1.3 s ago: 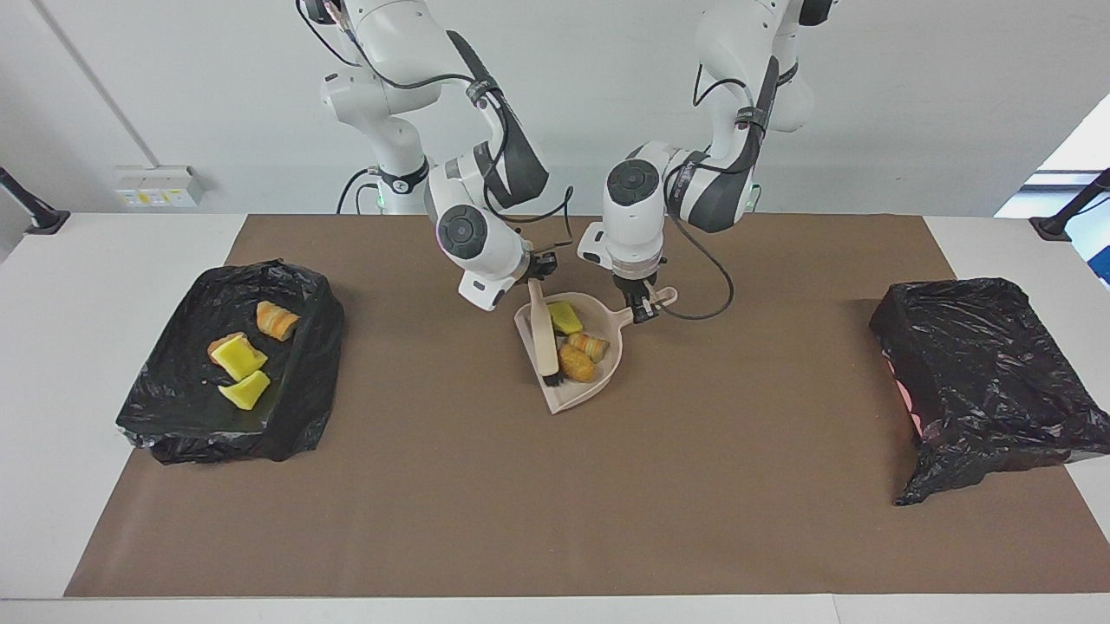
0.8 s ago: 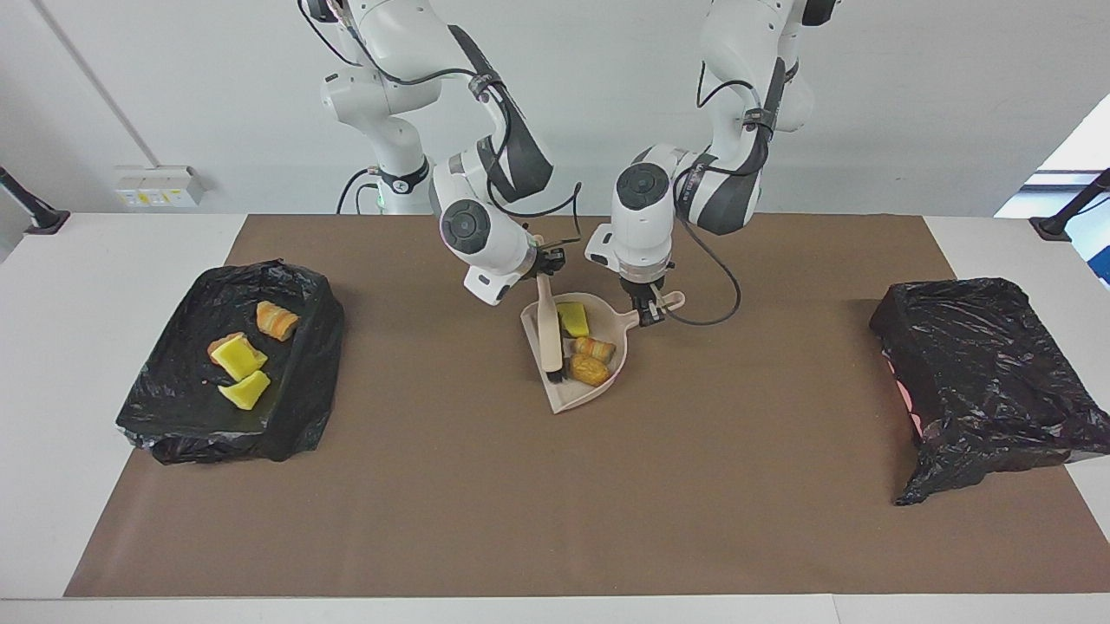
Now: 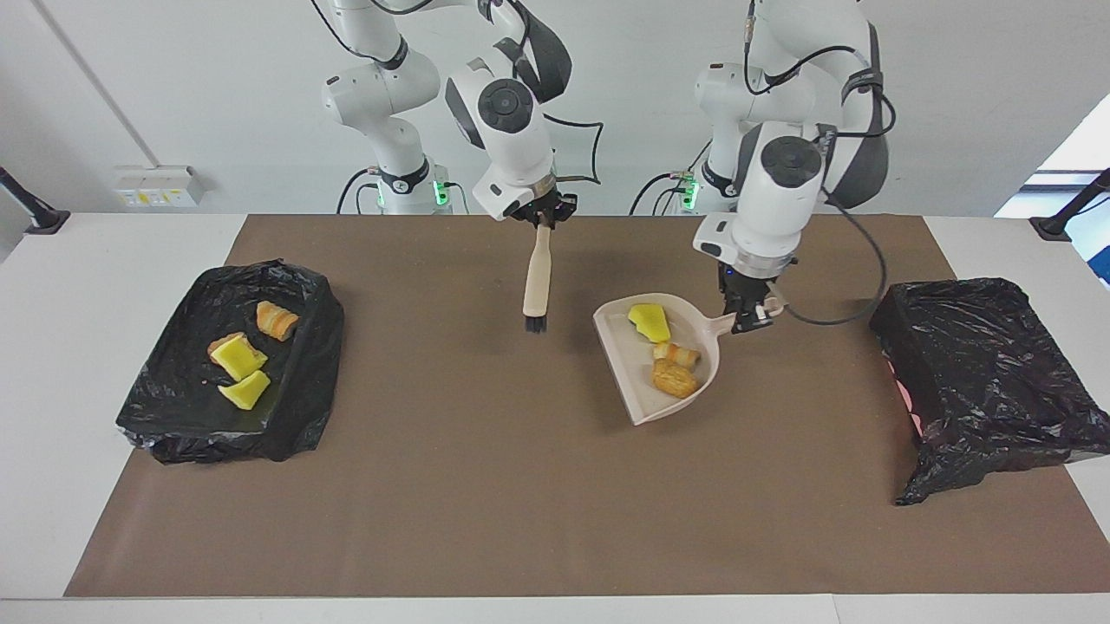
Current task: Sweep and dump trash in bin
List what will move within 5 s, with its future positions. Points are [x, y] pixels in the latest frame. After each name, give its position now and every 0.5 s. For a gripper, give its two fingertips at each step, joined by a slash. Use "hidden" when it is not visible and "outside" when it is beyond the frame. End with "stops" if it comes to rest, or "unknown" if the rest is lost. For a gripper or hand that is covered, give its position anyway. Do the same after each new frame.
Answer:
beige dustpan: [663, 354] [790, 364] [956, 360] [1041, 340] [1063, 326] [1072, 317] [1078, 310] [1014, 319] [877, 348] [750, 371] [663, 389]
yellow sponge piece: [649, 321] [765, 329] [918, 325] [1004, 307] [1020, 299] [1031, 292] [1016, 296] [1003, 300] stops
small pale croissant: [675, 355] [804, 362] [969, 356] [1059, 336] [1026, 347] [1005, 370] [993, 378] stops
golden brown bread piece: [673, 378] [814, 388] [991, 383] [1066, 363] [1019, 376] [999, 406] [1002, 420] stops
robot's left gripper: [729, 318]/[737, 332] [855, 317]/[868, 330] [1026, 304]/[1045, 316] outside outside outside outside outside [949, 282]/[966, 296] [788, 293]/[806, 302] [639, 322]/[656, 326]
robot's right gripper: [537, 228]/[550, 228] [541, 221]/[553, 222] [551, 233]/[563, 234] [551, 234]/[563, 235] [537, 247]/[578, 250] [484, 284]/[531, 290] [421, 290]/[473, 295] [363, 256]/[419, 264] [291, 222]/[348, 229] [250, 194]/[313, 193] [256, 196]/[317, 196]

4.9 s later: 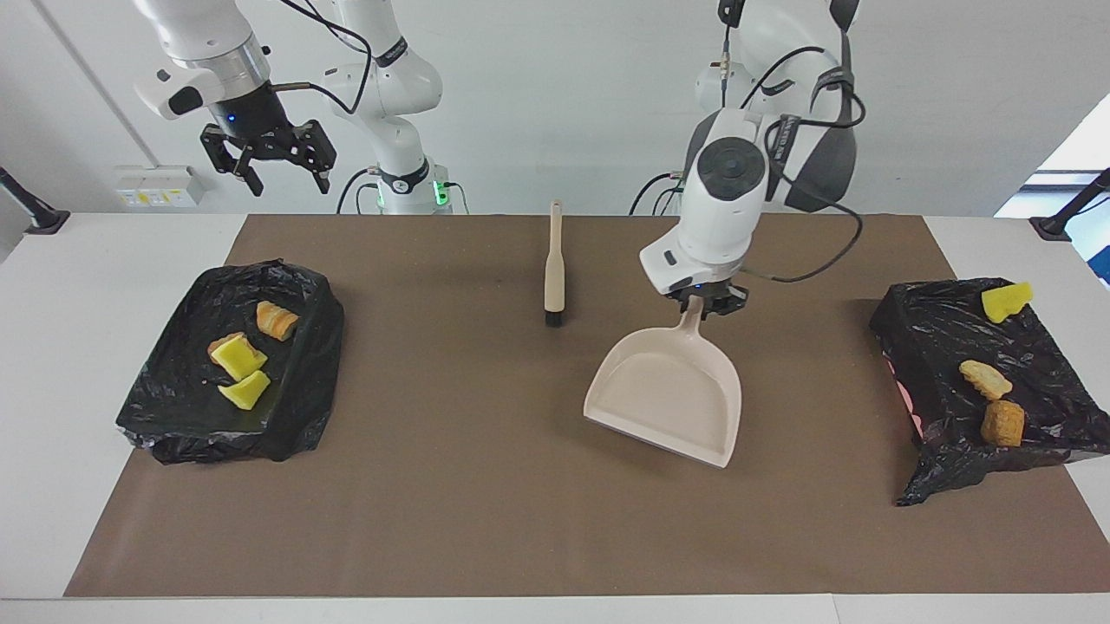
beige dustpan: [666, 388] [612, 415] [577, 434] [571, 440] stops
robot's left gripper: [653, 319]/[670, 323] [582, 341]/[599, 342] [567, 374]/[584, 375] [564, 374]/[580, 375] [563, 375]/[580, 376] [563, 375]/[580, 376] [558, 375]/[585, 376] [609, 356]/[662, 361] [741, 277]/[800, 286] [842, 204]/[906, 215] [866, 198]/[931, 208]

